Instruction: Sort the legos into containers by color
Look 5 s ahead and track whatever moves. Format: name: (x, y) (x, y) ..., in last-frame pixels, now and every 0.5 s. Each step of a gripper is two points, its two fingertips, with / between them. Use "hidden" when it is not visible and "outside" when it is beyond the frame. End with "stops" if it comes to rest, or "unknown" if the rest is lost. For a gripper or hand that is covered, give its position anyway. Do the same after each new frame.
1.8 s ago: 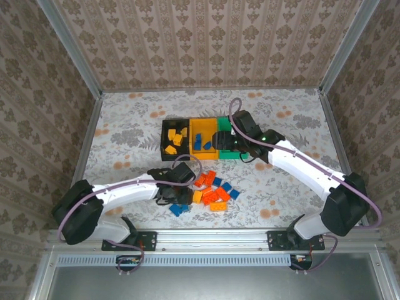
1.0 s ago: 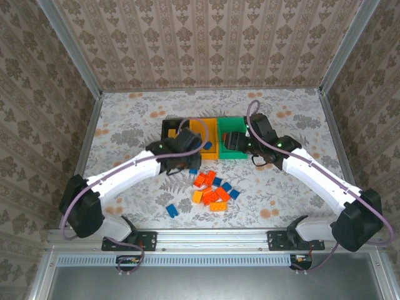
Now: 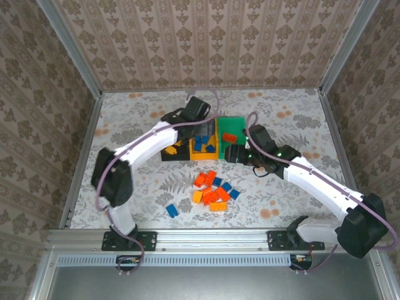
blue lego brick: (172, 211) (172, 211) hidden hidden hidden (205, 145) stops
yellow lego brick: (197, 197) (197, 197) (198, 196) (200, 194) (201, 193) (201, 193) hidden hidden hidden hidden (181, 148)
robot's left gripper: (190, 126)/(209, 126) (145, 149)/(168, 145) (126, 153)/(149, 144) (128, 151)/(150, 143) (158, 171)/(179, 168) (174, 179)/(194, 179) (191, 185)/(206, 190) (195, 189)/(205, 193) (191, 182)/(197, 184) (166, 140)/(172, 139) (168, 131)/(183, 129)
robot's right gripper: (228, 154)/(244, 155) (180, 194)/(196, 186) (165, 210)/(178, 199) (181, 204)/(186, 199) (197, 147)/(204, 145) (193, 134)/(208, 133) (206, 141)/(223, 141) (218, 147)/(235, 148) (222, 146)/(239, 148) (225, 151)/(242, 153) (228, 162)/(245, 163)

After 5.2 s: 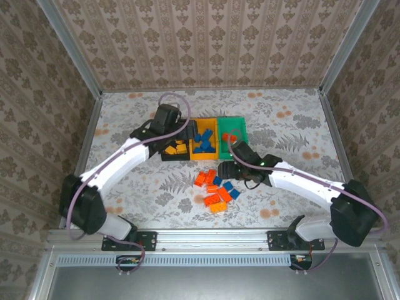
orange lego brick: (212, 189) hidden hidden hidden hidden hidden (227, 149) hidden (228, 149) stops
robot's left gripper: (170, 129)/(192, 127) (157, 158)/(179, 155) (152, 165)/(174, 161) (152, 167)/(174, 163) (153, 168)/(174, 165) (155, 169)/(176, 166) (160, 172)/(182, 170) stops
robot's right gripper: (222, 171)/(239, 171) (206, 187)/(222, 183) (206, 190)/(219, 186) (208, 190)/(218, 187) (207, 181)/(216, 179) (224, 135)/(233, 136) (224, 136)/(238, 137) (220, 155)/(237, 154) (213, 178)/(228, 173) (213, 179)/(225, 176) (218, 180)/(225, 178)

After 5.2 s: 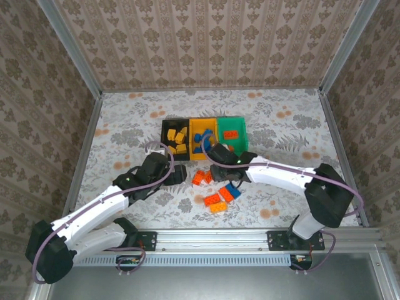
orange lego brick: (211, 175) (211, 175) (211, 175) (211, 175) (211, 175) hidden hidden hidden hidden hidden (234, 142)
robot's left gripper: (160, 172)/(182, 170) (161, 172)/(182, 170) (160, 173)/(181, 171) (178, 174)/(197, 178) (202, 166)/(216, 174) (206, 168)/(217, 176) (210, 172)/(216, 177) (217, 161)/(223, 164) (229, 130)/(235, 131) (230, 124)/(245, 127) (211, 132)/(232, 137)
robot's right gripper: (216, 172)/(223, 171) (201, 138)/(208, 137) (194, 134)/(209, 133) (212, 148)/(229, 147) (239, 150)/(256, 153) (246, 151)/(263, 154) (251, 148)/(268, 153) (258, 148)/(275, 153) (260, 151)/(277, 157) (256, 154)/(273, 159) (228, 175)/(245, 174)

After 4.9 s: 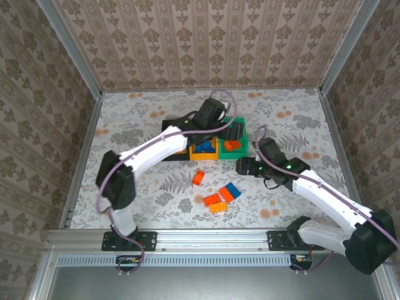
orange lego brick: (198, 178) (198, 178) (198, 178) hidden hidden hidden (230, 143) stops
robot's left gripper: (218, 126)/(239, 130) (170, 162)/(193, 163) (149, 173)/(170, 170) (148, 175)/(169, 172) (152, 176)/(173, 173) (161, 178)/(182, 177) (170, 177)/(191, 177) (175, 178)/(196, 180) (174, 180)/(195, 181) stops
robot's right gripper: (239, 166)/(256, 167) (206, 180)/(223, 177) (191, 174)/(207, 174) (204, 178)/(212, 178) (212, 157)/(219, 157) (227, 139)/(234, 139) (224, 137)/(241, 138) (227, 178)/(244, 175) (231, 190)/(243, 187) (240, 185)/(255, 184) (237, 182)/(252, 182)

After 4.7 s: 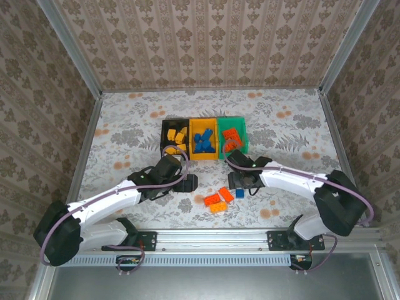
robot's left gripper: (173, 180)/(194, 181) (170, 181)/(191, 182) (169, 181)/(189, 181) (165, 181)/(186, 181) (164, 182)/(185, 182) (164, 181)/(184, 181) (165, 182)/(185, 181) (165, 183)/(185, 182) (165, 182)/(185, 181) (166, 183)/(186, 182) (169, 186)/(190, 187)
robot's right gripper: (235, 182)/(252, 181) (240, 181)/(251, 181) (237, 173)/(245, 173) (203, 140)/(211, 140) (197, 132)/(212, 131) (226, 163)/(243, 162) (235, 195)/(251, 193) (236, 194)/(249, 192) (243, 189)/(249, 188) (212, 152)/(219, 151) (200, 136)/(212, 135)

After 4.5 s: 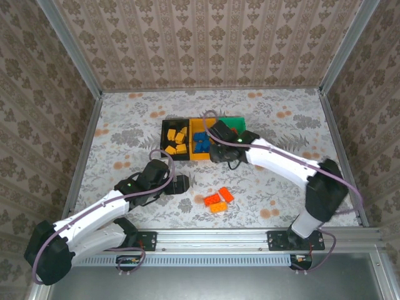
orange lego brick: (212, 199) (211, 199) (211, 198) (211, 197) hidden hidden hidden hidden (233, 136) stops
robot's left gripper: (166, 183)/(186, 182) (169, 186)/(189, 186) (193, 186)/(211, 193) (197, 188)/(209, 193) (191, 184)/(208, 191) (195, 188)/(206, 193) (206, 178)/(212, 181) (233, 129)/(239, 131) (232, 128)/(247, 132) (204, 134)/(225, 138) (171, 173)/(192, 173)
robot's right gripper: (215, 154)/(221, 153) (201, 136)/(211, 135) (211, 140)/(228, 139) (234, 146)/(252, 147) (237, 147)/(255, 148) (242, 146)/(260, 148) (249, 152)/(267, 155) (256, 158)/(274, 162) (253, 162)/(271, 165) (228, 179)/(245, 176) (218, 193)/(232, 187)

